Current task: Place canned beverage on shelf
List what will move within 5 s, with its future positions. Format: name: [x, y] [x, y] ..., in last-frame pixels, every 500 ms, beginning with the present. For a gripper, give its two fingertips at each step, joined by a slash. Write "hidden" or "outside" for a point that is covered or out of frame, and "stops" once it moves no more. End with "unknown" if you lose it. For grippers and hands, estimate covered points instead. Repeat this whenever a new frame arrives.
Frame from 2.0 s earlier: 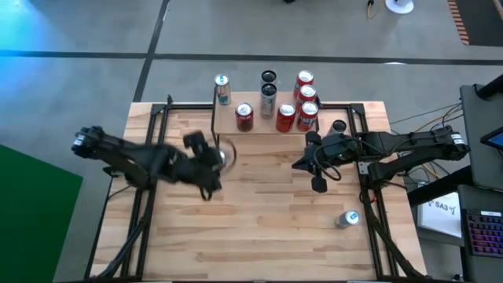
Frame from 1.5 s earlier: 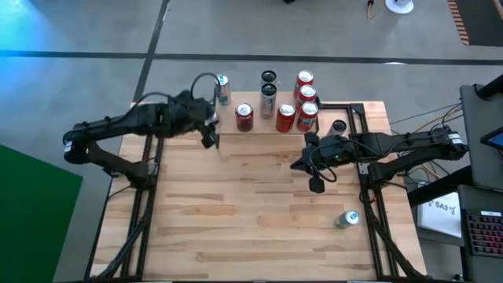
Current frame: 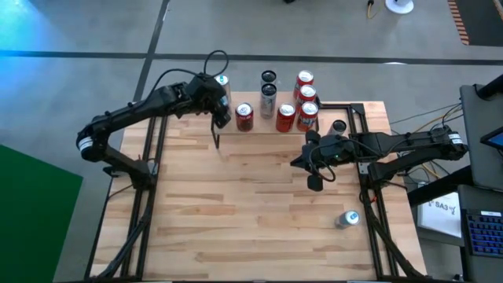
robot's left gripper: [220, 98]/[227, 107] [218, 96]/[226, 106] [219, 97]/[227, 106] [220, 98]/[227, 108] [217, 95]/[227, 107] [214, 93]/[225, 105] [203, 82]/[216, 95] [209, 108]/[221, 125] [218, 141]/[226, 161] stops
robot's right gripper: [290, 164]/[290, 164] [290, 164]/[290, 164] [290, 165]/[290, 164] [290, 165]/[290, 165] [290, 165]/[290, 165] [290, 165]/[290, 165] [290, 165]/[290, 165] [288, 162]/[288, 162] [287, 170]/[287, 170] [294, 191]/[294, 191] [318, 171]/[318, 171]

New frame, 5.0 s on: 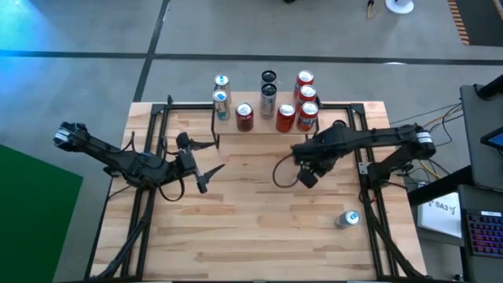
red soda can: hidden [314, 152] [314, 152] [314, 152] [314, 152] hidden hidden hidden hidden [292, 157] [280, 130]
robot's left gripper: [217, 143]/[225, 163] [214, 139]/[223, 158] [213, 133]/[223, 152] [211, 128]/[223, 147] [209, 126]/[221, 144] stops
robot's right gripper: [318, 171]/[318, 171] [327, 148]/[327, 148] [323, 143]/[323, 142] [315, 148]/[324, 140] [312, 150]/[326, 140] [307, 152]/[321, 142] [306, 153]/[319, 144] [307, 153]/[318, 144] [301, 160]/[311, 150] [290, 161]/[298, 150] [282, 138]/[289, 122]

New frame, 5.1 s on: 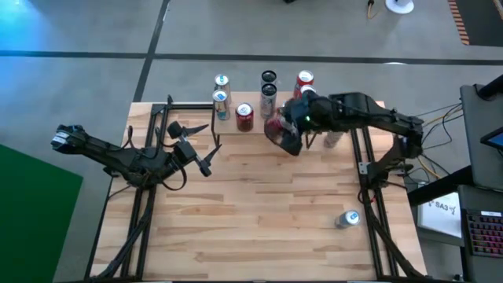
red soda can: [277, 124] [277, 83] [289, 68] [288, 77] [288, 81] [287, 86] [286, 92] [286, 94] [285, 96] stops
robot's right gripper: [279, 131]/[286, 116] [276, 91]/[286, 75] [288, 73]/[299, 59] [288, 80]/[298, 66] [286, 86]/[296, 72] [286, 87]/[296, 74] [285, 93]/[294, 79] [285, 95]/[293, 81] [283, 96]/[292, 82] [282, 98]/[289, 84] [281, 100]/[289, 87]

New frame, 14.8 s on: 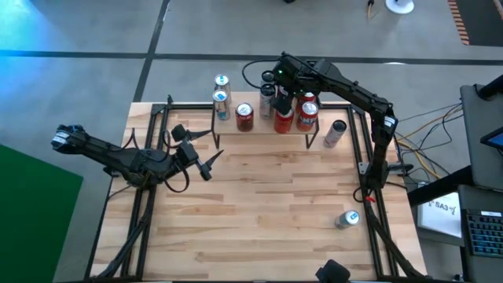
robot's right gripper: [281, 98]/[290, 85] [281, 98]/[290, 85] [281, 98]/[290, 85] [282, 101]/[289, 87] [281, 99]/[288, 85] [281, 99]/[288, 85] [281, 99]/[289, 84] [281, 99]/[289, 83] [281, 93]/[290, 77] [277, 101]/[284, 84] [273, 120]/[276, 108]

